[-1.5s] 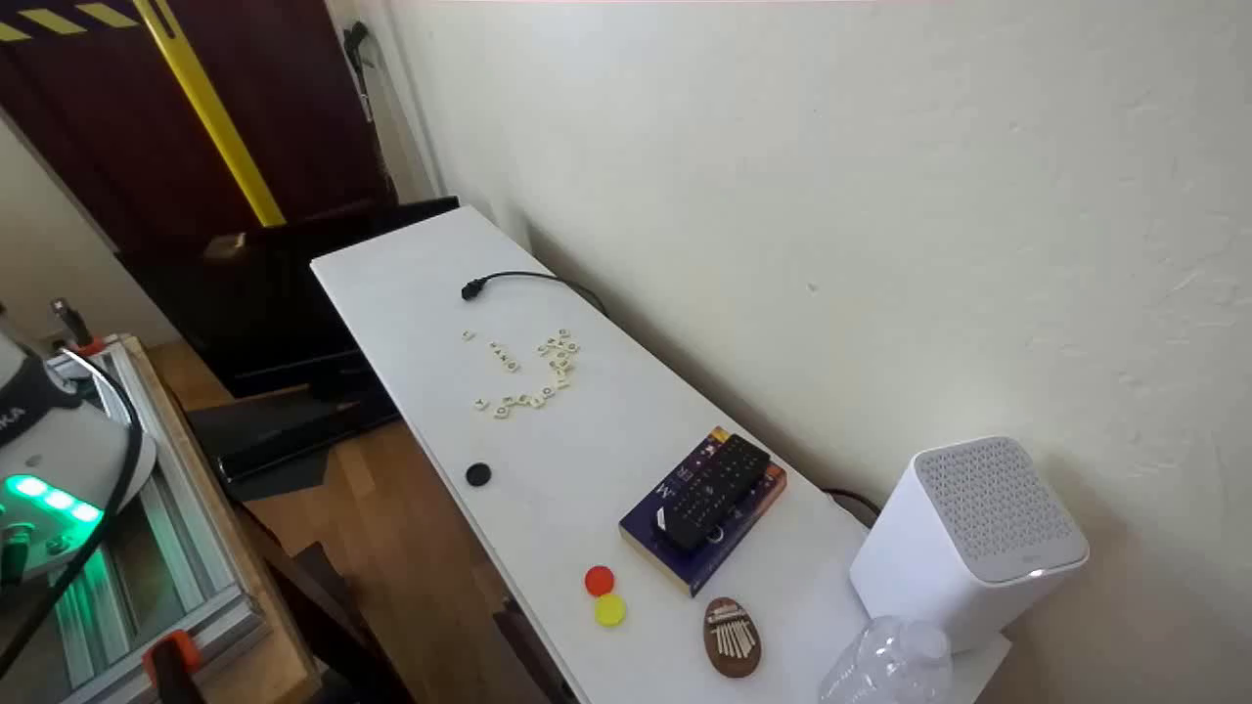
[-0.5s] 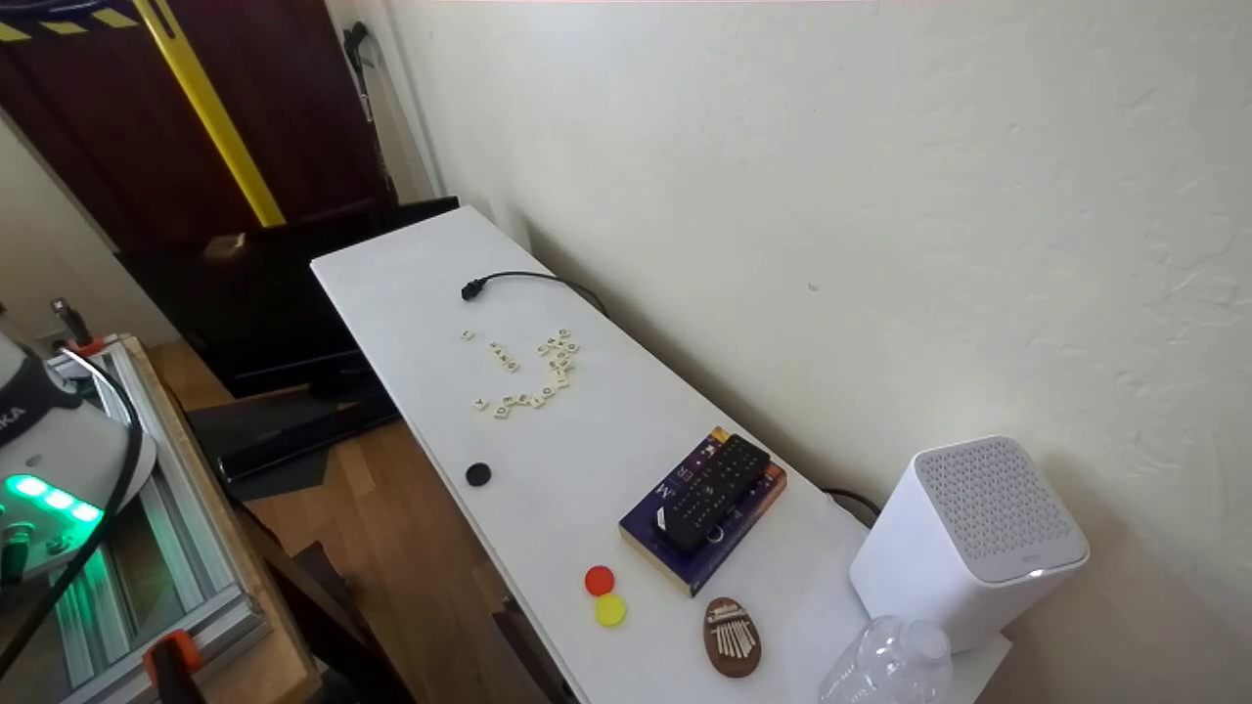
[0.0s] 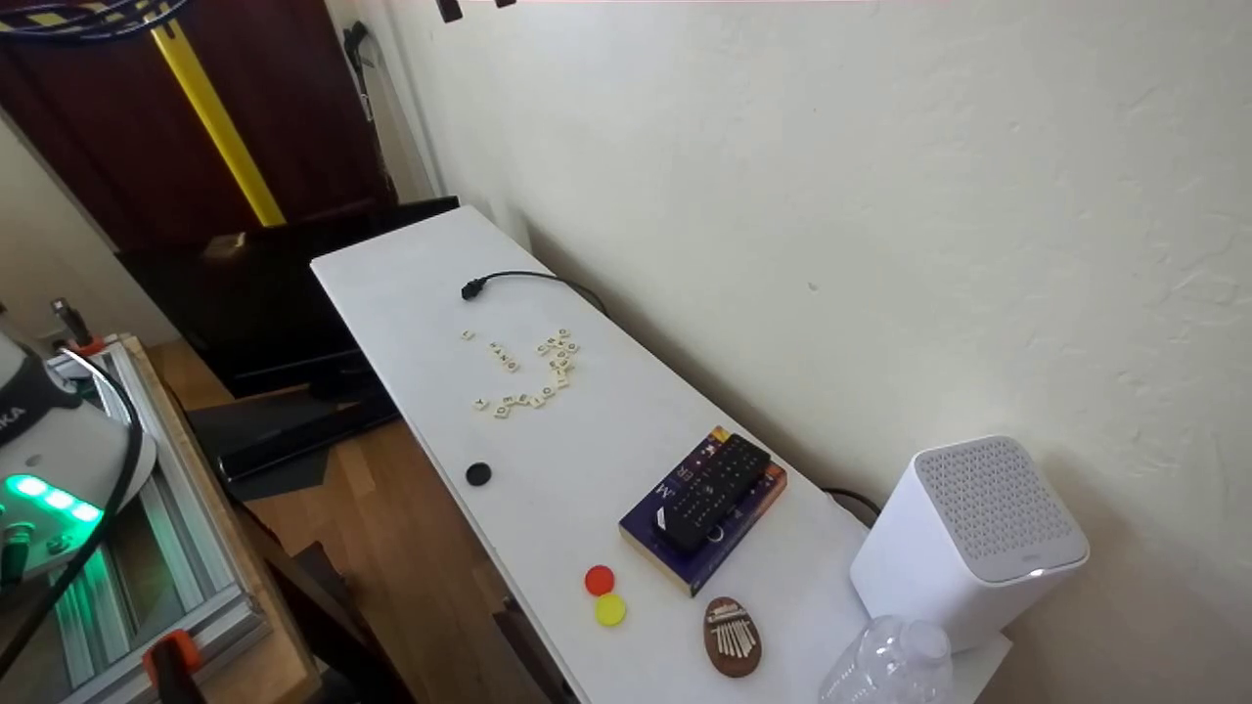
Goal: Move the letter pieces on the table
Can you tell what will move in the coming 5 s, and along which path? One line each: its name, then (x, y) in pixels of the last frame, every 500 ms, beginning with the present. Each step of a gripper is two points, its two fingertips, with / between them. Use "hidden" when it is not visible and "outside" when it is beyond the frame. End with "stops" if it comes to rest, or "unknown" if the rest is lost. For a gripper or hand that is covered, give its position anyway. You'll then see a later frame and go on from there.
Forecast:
gripper: (510, 3)/(461, 18) (510, 16)/(463, 27) (490, 93)/(453, 80) (447, 156)/(420, 138) (457, 208)/(432, 191) (473, 208)/(444, 192) (467, 245)/(439, 227) (482, 285)/(454, 265) (487, 311)/(460, 292) (481, 335)/(463, 322) (479, 341)/(476, 338)

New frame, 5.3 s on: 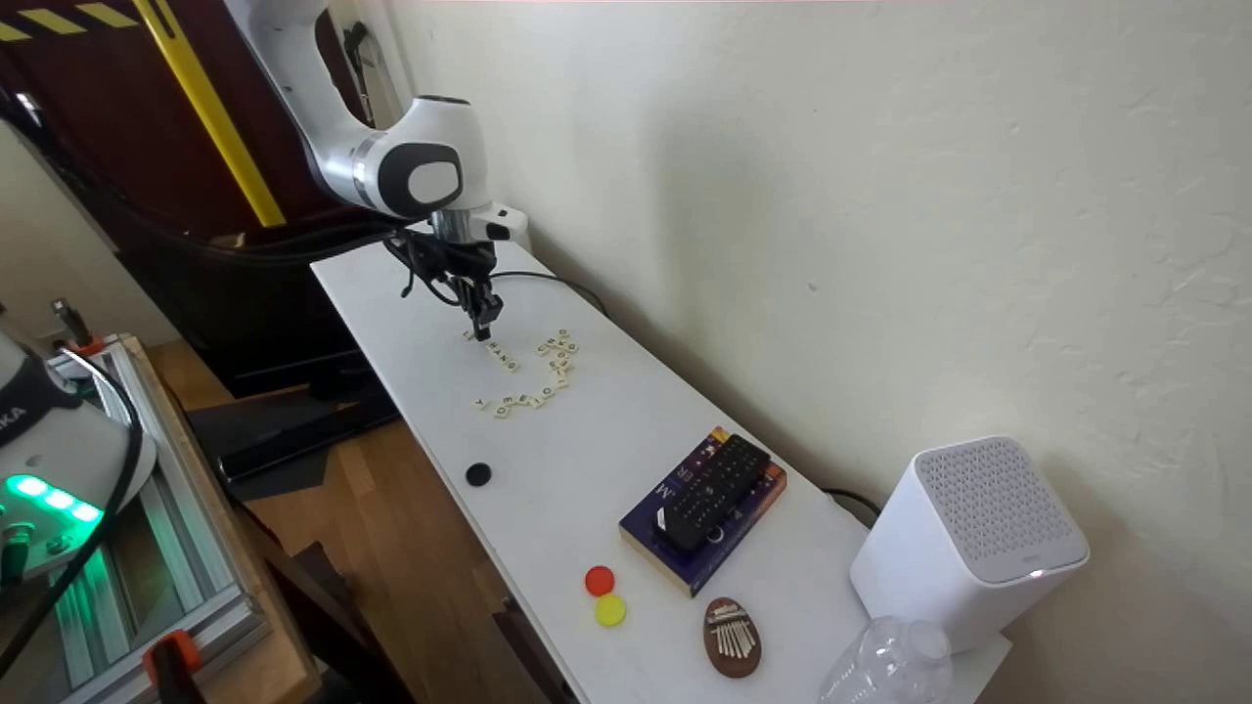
cream letter tile: (493, 346) (493, 346) (493, 346) (494, 346) (497, 343) (500, 339) (508, 330) stops
gripper: (483, 338)/(483, 338) (485, 340)/(485, 340) (484, 344)/(484, 344) (486, 343)/(486, 342) (490, 340)/(490, 340) (493, 338)/(493, 338) (502, 328)/(502, 328) (506, 314)/(506, 313) (488, 311)/(487, 311) (461, 319)/(461, 318) (456, 327)/(456, 327)

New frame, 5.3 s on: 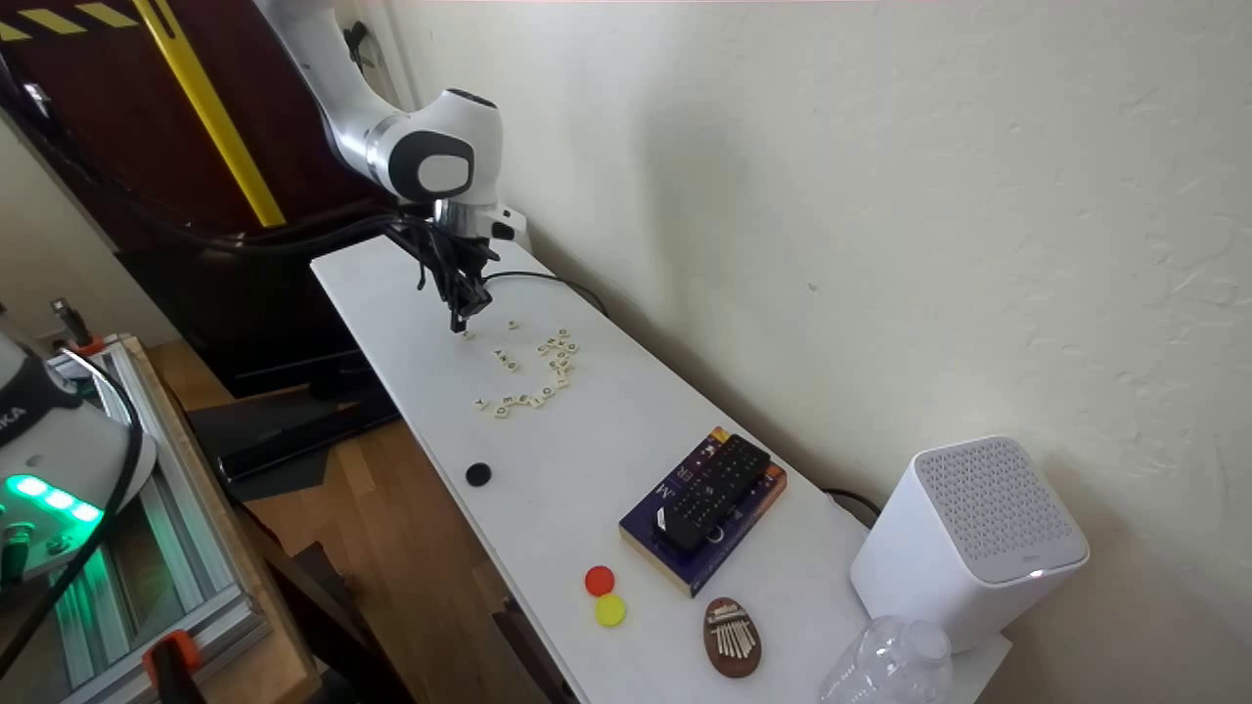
cream letter tile: (467, 334) (470, 335) (473, 336) (480, 340) (483, 342) (486, 345) (489, 347) stops
gripper: (458, 330)/(458, 330) (462, 335)/(462, 334) (466, 337)/(466, 337) (473, 341)/(473, 341) (476, 344)/(476, 344) (479, 346)/(478, 346) (482, 349)/(481, 348) (483, 349)/(483, 349) stops

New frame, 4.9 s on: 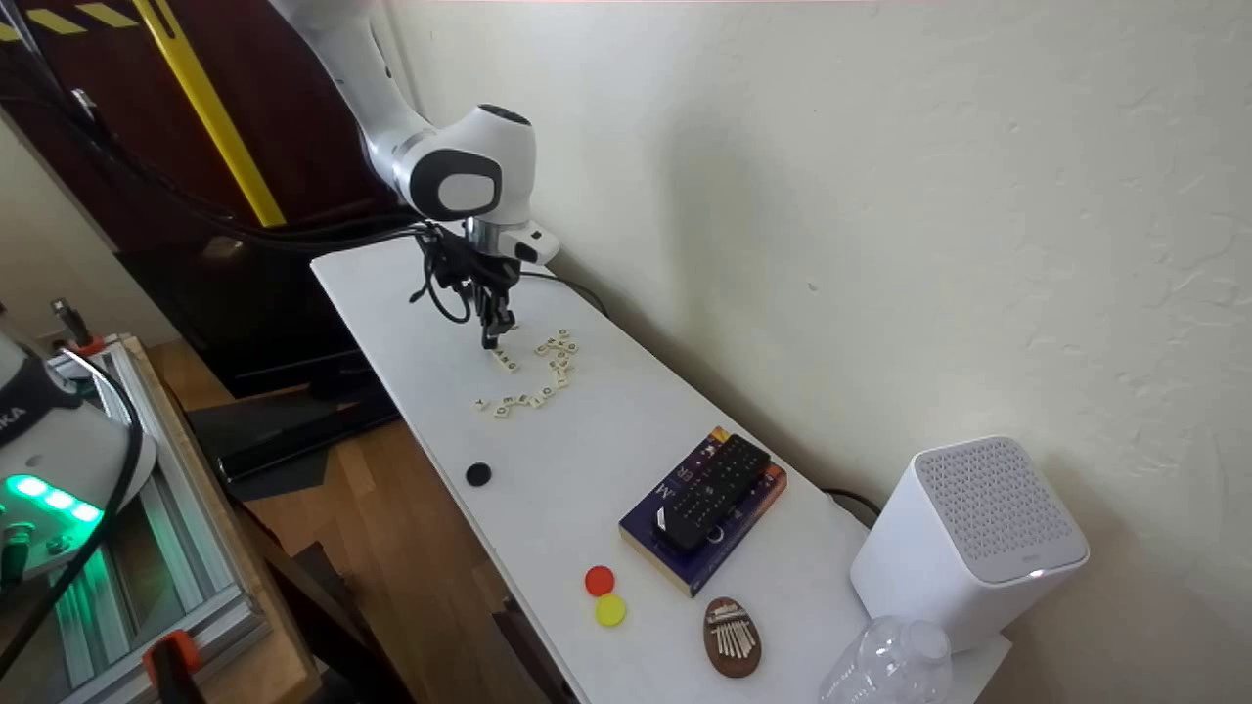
cream letter tile: (513, 366) (513, 366) (513, 366) (513, 366) (513, 366) (513, 366) (515, 366) (523, 363) (532, 352) (532, 340) (532, 340)
gripper: (489, 348)/(489, 347) (501, 339)/(501, 339) (494, 336)/(494, 335) (500, 351)/(500, 351) (501, 356)/(501, 356) (506, 362)/(506, 362) (507, 367)/(507, 367) (515, 368)/(515, 368) (525, 354)/(525, 353) (527, 339)/(526, 339) (527, 337)/(527, 336)

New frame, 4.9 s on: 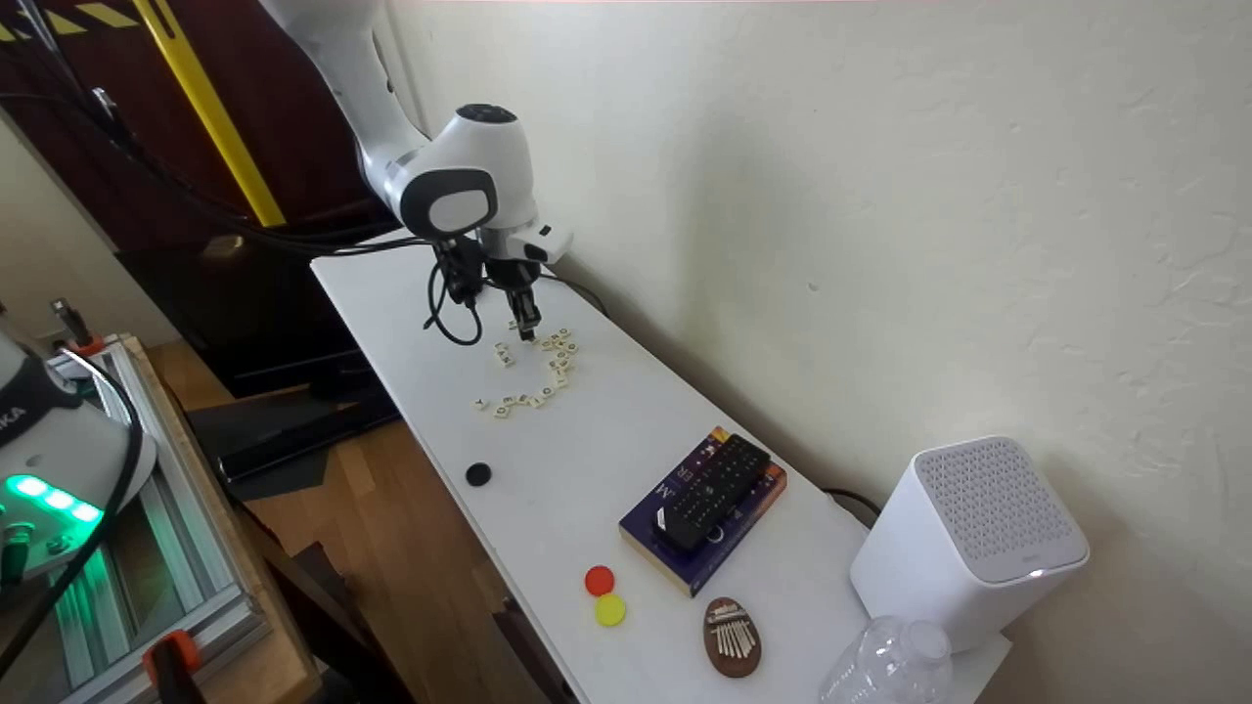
cream letter tile: (524, 399) (524, 399) (524, 399) (524, 399) (524, 399) (524, 399) (523, 397) (523, 396) (521, 391) (516, 381) (513, 374)
gripper: (526, 338)/(526, 338) (526, 334)/(526, 334) (519, 355)/(519, 355) (509, 382)/(509, 382) (510, 389)/(510, 388) (513, 394)/(513, 394) (517, 396)/(517, 395) (519, 397)/(519, 397) (520, 385)/(520, 385) (510, 371)/(511, 371) (510, 372)/(510, 372)

